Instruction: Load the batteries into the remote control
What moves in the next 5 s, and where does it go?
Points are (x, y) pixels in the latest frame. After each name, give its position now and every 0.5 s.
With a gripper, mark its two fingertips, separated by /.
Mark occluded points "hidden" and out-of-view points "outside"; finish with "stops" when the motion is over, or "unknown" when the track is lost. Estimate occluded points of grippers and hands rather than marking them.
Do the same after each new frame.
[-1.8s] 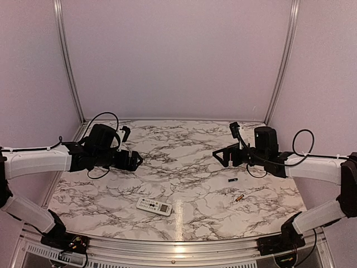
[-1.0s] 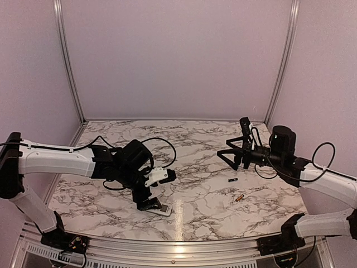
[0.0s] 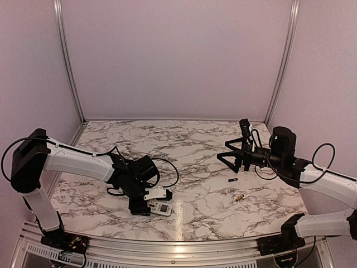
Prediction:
white remote control: (154, 207) (162, 202) (170, 198) (170, 198) (167, 201) (169, 202) (170, 202) (173, 192) (178, 172) (179, 172) (177, 176)
grey battery cover: hidden hidden hidden (160, 207) (160, 208) (161, 209) (162, 209) (166, 199) (174, 178) (175, 179) (173, 183)
robot's left gripper: (148, 199)/(148, 215) (151, 205)/(152, 216) (167, 200)/(166, 211) (167, 201)/(160, 209) (167, 207)/(156, 214) (170, 208)/(158, 215) (169, 209)/(155, 215) (164, 174)/(147, 190) (129, 136)/(136, 152) (149, 172)/(152, 189) (169, 189)/(170, 198)
robot's right gripper: (218, 156)/(225, 144) (217, 158)/(225, 146) (214, 178)/(215, 159) (208, 200)/(200, 170) (189, 208)/(181, 183) (179, 209)/(173, 192) (177, 205)/(172, 194) (180, 197)/(178, 190) (184, 168)/(184, 163) (185, 160)/(184, 158) (180, 163)/(179, 162)

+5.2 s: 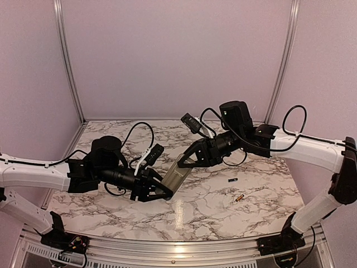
white remote control: (175, 176) (173, 170) (174, 163) (175, 158) (179, 160) (181, 175) (181, 186) (179, 187) stops
grey battery cover: (171, 184) (170, 178) (172, 171) (174, 166) (177, 168) (180, 182) (180, 191) hidden hidden hidden hidden
robot's left gripper: (172, 189)/(172, 195) (172, 183)/(172, 186) (177, 174)/(177, 176) (179, 172)/(178, 174) (176, 168)/(177, 177) (154, 156)/(166, 172) (167, 175)/(170, 190) (173, 193)/(173, 203) (174, 194)/(174, 201) (175, 194)/(175, 200) (177, 192)/(177, 198)
robot's right gripper: (178, 165)/(177, 164) (181, 163)/(176, 158) (178, 149)/(174, 145) (174, 144)/(173, 142) (175, 146)/(175, 145) (179, 160)/(179, 161) (176, 175)/(177, 177) (174, 173)/(175, 175) stops

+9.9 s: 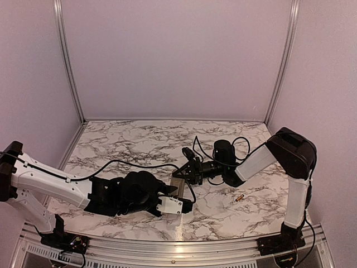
white remote control: (177, 189) (178, 189) (180, 189) (182, 188) (185, 187) (198, 173) (215, 169) (224, 173) (227, 171) (217, 167) (196, 169)
grey battery cover: (175, 193) (175, 193) (175, 191) hidden hidden (155, 159) (158, 172) (160, 179) stops
robot's left gripper: (176, 187)/(175, 196) (175, 186)/(174, 195) (171, 187)/(170, 196) (168, 187)/(168, 191) (165, 181)/(166, 184) (151, 163)/(153, 164) (156, 179)/(157, 179) (155, 182)/(160, 182) (149, 163)/(163, 167) (163, 160)/(172, 164) (186, 164)/(190, 165)
robot's right gripper: (173, 175)/(174, 178) (175, 175)/(175, 177) (177, 177)/(177, 179) (177, 177)/(177, 179) (181, 175)/(181, 177) (197, 159)/(197, 162) (215, 152)/(216, 154) (225, 161)/(226, 162) (229, 158)/(231, 160) (215, 155)/(216, 157) (187, 158)/(187, 159)

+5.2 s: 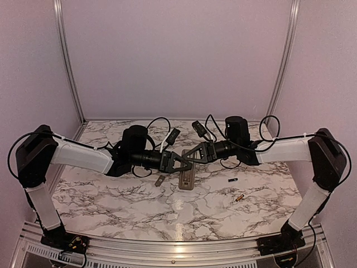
white remote control: (187, 170) (188, 170) (185, 165) (181, 159) (179, 159) (178, 161) (176, 163) (171, 163) (169, 161) (169, 161) (169, 158)
robot's left gripper: (189, 166)/(191, 166) (190, 166)/(191, 166) (185, 162)/(185, 162) (181, 156)/(182, 156) (179, 154)/(181, 154) (178, 154)/(179, 154) (178, 154)/(178, 154) (171, 155)/(171, 154) (168, 153)/(168, 153) (168, 152)/(168, 152) (167, 148)/(167, 149)
robot's right gripper: (183, 158)/(183, 158) (184, 156)/(183, 157) (190, 157)/(190, 158) (182, 171)/(181, 170) (181, 171)/(181, 170) (180, 173)/(180, 173) (181, 175)/(180, 175) (194, 175)/(198, 169) (217, 178)/(227, 172) (230, 175)/(240, 172) (226, 178)/(238, 179)

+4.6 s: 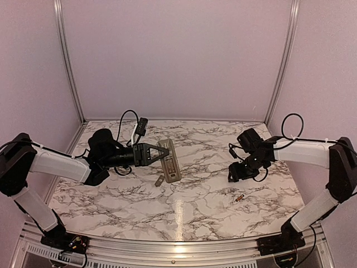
white remote control: (169, 161) (169, 157) (168, 154) (166, 152) (164, 151) (162, 150) (160, 149) (160, 148) (160, 148) (159, 149) (157, 162)
black battery: (233, 180) (233, 180) (231, 179) (230, 176) (229, 174) (227, 173) (224, 175) (221, 177) (221, 178) (218, 181) (209, 180)
robot's left gripper: (168, 151)/(168, 151) (167, 148)/(167, 148) (166, 145)/(166, 145) (164, 142)/(164, 142) (161, 144)/(161, 144) (159, 141)/(159, 141) (158, 140)/(158, 140) (157, 138)/(156, 138) (157, 138)/(156, 138) (157, 140)/(157, 140) (153, 153)/(153, 152)
robot's right gripper: (229, 179)/(240, 176) (226, 180)/(238, 180) (225, 180)/(237, 181) (224, 175)/(235, 175) (223, 169)/(235, 171) (225, 169)/(233, 172) (223, 172)/(228, 173) (216, 173)/(224, 173) (218, 175)/(225, 175) (219, 176)/(221, 176) (210, 185)/(211, 185)

